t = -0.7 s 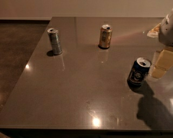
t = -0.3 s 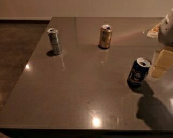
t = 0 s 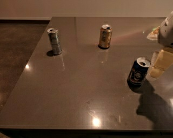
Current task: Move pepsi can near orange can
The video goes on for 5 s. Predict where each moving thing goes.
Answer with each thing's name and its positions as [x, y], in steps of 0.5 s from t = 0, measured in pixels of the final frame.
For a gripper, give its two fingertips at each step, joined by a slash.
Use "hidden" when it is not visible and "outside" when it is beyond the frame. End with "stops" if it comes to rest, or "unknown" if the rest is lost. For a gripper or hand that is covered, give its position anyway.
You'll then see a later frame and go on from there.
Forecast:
blue Pepsi can: [139, 72] [139, 72] [139, 72] [139, 72] [138, 71] [135, 66] [132, 60] [129, 53] [127, 48] [125, 45] [122, 42]
robot gripper: [148, 78]/[147, 37] [146, 80]/[146, 43] [144, 81]/[145, 47] [142, 81]/[143, 50] [139, 75]/[141, 58] [136, 69]/[138, 54] [132, 62]/[135, 49] [127, 55]/[132, 43] [125, 50]/[130, 39] [122, 46]/[128, 36] [120, 43]/[125, 34]

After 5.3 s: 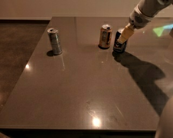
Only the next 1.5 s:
blue Pepsi can: [121, 41] [120, 41] [119, 42] [118, 43]
robot gripper: [118, 41]/[124, 32] [116, 43]/[123, 32] [114, 44]/[123, 32] [113, 46]/[123, 32]

